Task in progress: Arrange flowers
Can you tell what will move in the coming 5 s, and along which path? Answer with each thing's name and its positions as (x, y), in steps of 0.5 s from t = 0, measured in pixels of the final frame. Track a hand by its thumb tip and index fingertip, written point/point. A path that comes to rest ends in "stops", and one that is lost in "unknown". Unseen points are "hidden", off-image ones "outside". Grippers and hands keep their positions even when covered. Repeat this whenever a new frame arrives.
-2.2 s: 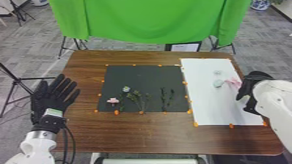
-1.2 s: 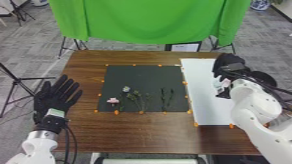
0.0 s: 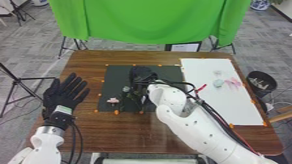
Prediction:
left hand: (57, 79)/(74, 74) (57, 79)/(74, 74) (57, 79)/(74, 73) (56, 79)/(73, 73) (54, 78)/(71, 73) (54, 79)/(71, 74) (52, 80)/(69, 74) (49, 81)/(66, 74) (47, 81)/(64, 75) (50, 82)/(67, 76) (51, 83)/(68, 76)
right hand: (136, 89)/(132, 90) (135, 90)/(130, 91) (134, 92)/(128, 92) (135, 93)/(129, 92) (137, 94)/(132, 93) (136, 94)/(126, 95) (156, 85)/(144, 83) (186, 77)/(174, 74) (225, 88)/(217, 87) (223, 93)/(218, 94) (213, 92)/(207, 89)

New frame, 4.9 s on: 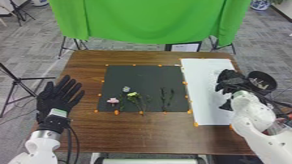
light blue flower: hidden hidden (144, 83) (143, 89) (142, 92) (147, 96) stops
right hand: (223, 93)/(216, 90) (175, 88)/(170, 84) (145, 87)/(142, 83) (144, 93)/(141, 89) (143, 97)/(140, 92) (148, 93)/(141, 92) (218, 77)/(209, 75) (240, 85)/(234, 86) (239, 90)/(235, 89) (235, 89)/(230, 85) (233, 90)/(227, 88)

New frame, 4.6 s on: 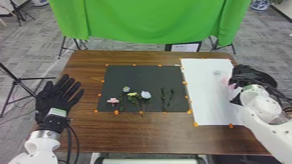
large pink flower: (229, 83) (230, 87) (227, 89) (207, 82) (173, 82) (166, 86) (166, 88) stops
left hand: (50, 82)/(67, 75) (51, 82)/(68, 75) (51, 82)/(68, 76) (51, 82)/(68, 76) (51, 82)/(68, 76) (50, 83)/(67, 76) (49, 84)/(65, 77) (48, 84)/(63, 78) (55, 80)/(72, 73) (58, 80)/(75, 73) (62, 80)/(78, 73)
right hand: (235, 88)/(229, 84) (233, 90)/(227, 89) (230, 91)/(223, 91) (213, 87)/(203, 85) (179, 86)/(171, 86) (173, 89)/(167, 90) (172, 90)/(167, 91) (172, 92)/(167, 92) (202, 82)/(193, 83) (217, 73)/(208, 75) (221, 76)/(211, 80)

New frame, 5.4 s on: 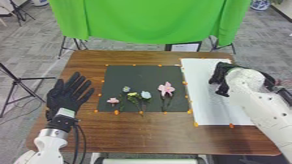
white flower: hidden hidden hidden (174, 100) (172, 101) (177, 98) (181, 96) (181, 96) (180, 97) (175, 97) (180, 95)
left hand: (61, 80)/(77, 72) (58, 81)/(76, 74) (57, 81)/(74, 74) (55, 81)/(72, 74) (53, 81)/(71, 74) stops
right hand: (217, 83)/(210, 82) (212, 85)/(203, 84) (198, 93)/(189, 94) (177, 102)/(174, 100) (176, 103)/(172, 102) (180, 101)/(175, 95) (183, 98)/(178, 90) (181, 98)/(178, 87) (178, 97)/(178, 85) (174, 95)/(178, 83) (176, 95)/(179, 85)

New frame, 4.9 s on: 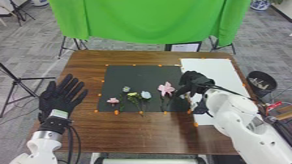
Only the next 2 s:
white flower: (180, 95) (180, 95) (174, 103) stops
left hand: (52, 82)/(70, 75) (52, 82)/(70, 75) (52, 81)/(69, 74) (49, 77)/(67, 70) (46, 70)/(62, 63)
right hand: (175, 95)/(180, 84) (180, 92)/(177, 90) (180, 87)/(182, 78) (206, 69)/(193, 51) (211, 50)/(217, 29)

